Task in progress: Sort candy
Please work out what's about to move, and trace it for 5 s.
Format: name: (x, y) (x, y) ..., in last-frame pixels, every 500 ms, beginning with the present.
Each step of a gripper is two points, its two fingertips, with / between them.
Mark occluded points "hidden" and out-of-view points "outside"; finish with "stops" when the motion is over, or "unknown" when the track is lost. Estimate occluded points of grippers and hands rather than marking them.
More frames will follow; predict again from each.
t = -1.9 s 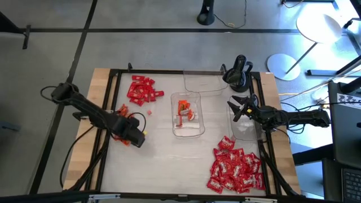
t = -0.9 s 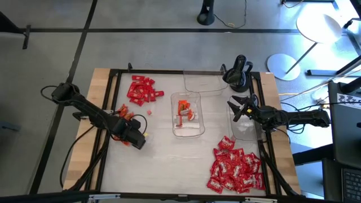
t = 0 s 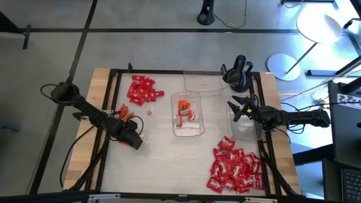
orange wrapped candy: (124, 141) (128, 140) hidden hidden (187, 116) (187, 118) (186, 121) stops
robot's left gripper: (128, 138)/(135, 142) (135, 139)/(138, 141) (161, 124)/(163, 127) (180, 108)/(182, 111) (181, 106)/(184, 111) (174, 104)/(178, 111) (134, 111)/(141, 115) (123, 117)/(131, 120) (124, 122)/(131, 124) (127, 123)/(133, 125) (132, 122)/(135, 123)

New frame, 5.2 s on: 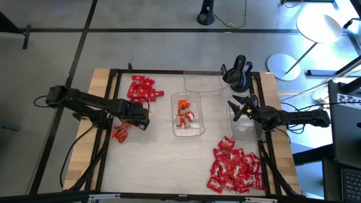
orange wrapped candy: (127, 122) (165, 112) (176, 112) (182, 112) stops
orange wrapped candy: hidden (129, 116) (129, 116) (129, 116) (129, 116) (129, 116) (129, 116) hidden hidden hidden (186, 105)
robot's left gripper: (138, 120)/(140, 121) (166, 112)/(167, 114) (180, 103)/(181, 106) (182, 101)/(185, 107) (156, 109)/(161, 114) (129, 112)/(136, 116) (130, 112)/(137, 116) (132, 114)/(136, 117) (140, 111)/(144, 113) (175, 99)/(177, 102) (182, 100)/(185, 104)

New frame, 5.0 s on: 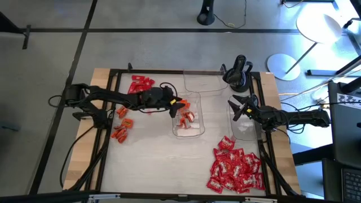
orange wrapped candy: (127, 123) (127, 123) (127, 123) (127, 123) (127, 123) (126, 123) (129, 122) (146, 119) (170, 116) (187, 115) (190, 123)
robot's left gripper: (182, 100)/(185, 104) (172, 104)/(174, 108) (142, 115)/(146, 118) (132, 119)/(137, 121) (128, 120)/(133, 123) (128, 121)/(132, 123) (131, 122)/(131, 122) (149, 114)/(149, 114) (180, 108)/(180, 108) (187, 108)/(188, 108) (178, 104)/(181, 110)

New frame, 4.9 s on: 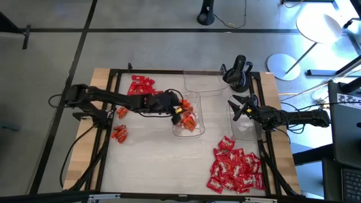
orange wrapped candy: (120, 127) (120, 127) (120, 127) (120, 127) (136, 122) (153, 117) (169, 112) (178, 119) (186, 126) (194, 133) (194, 133)
robot's left gripper: (183, 104)/(186, 109) (147, 112)/(152, 117) (127, 119)/(133, 124) (122, 124)/(126, 128) (123, 126)/(123, 127) (136, 122)/(136, 122) (172, 111)/(172, 112) (187, 109)/(187, 110) (186, 107)/(187, 113) (153, 107)/(156, 112) (128, 108)/(133, 112)

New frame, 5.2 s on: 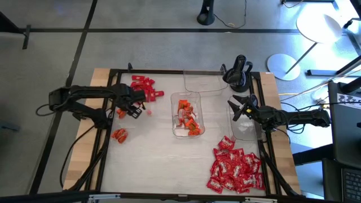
orange wrapped candy: (120, 111) (120, 111) (120, 112) (128, 111) (153, 107) (177, 106) (183, 110) (185, 112) stops
robot's left gripper: (124, 108)/(129, 111) (121, 107)/(127, 110) (122, 110)/(126, 112) (131, 109)/(132, 110) (156, 103)/(157, 104) (182, 100)/(183, 102) (185, 101)/(187, 104) (166, 102)/(170, 108) (131, 102)/(139, 107) (123, 105)/(131, 109) (124, 110)/(131, 114)

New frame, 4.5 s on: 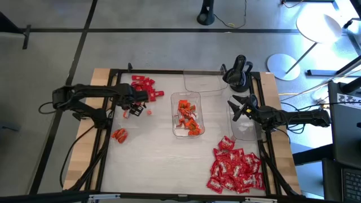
orange wrapped candy: (127, 113) (130, 112) (133, 112) (142, 108) (174, 96) (182, 98) (178, 107) (176, 113) stops
robot's left gripper: (123, 105)/(131, 109) (124, 110)/(131, 114) (127, 112)/(131, 114) (141, 107)/(144, 109) (177, 94)/(178, 96) (181, 95)/(184, 100) (162, 120)/(166, 125) (128, 132)/(136, 137) (120, 134)/(128, 139) (122, 135)/(130, 140) (127, 138)/(131, 140)

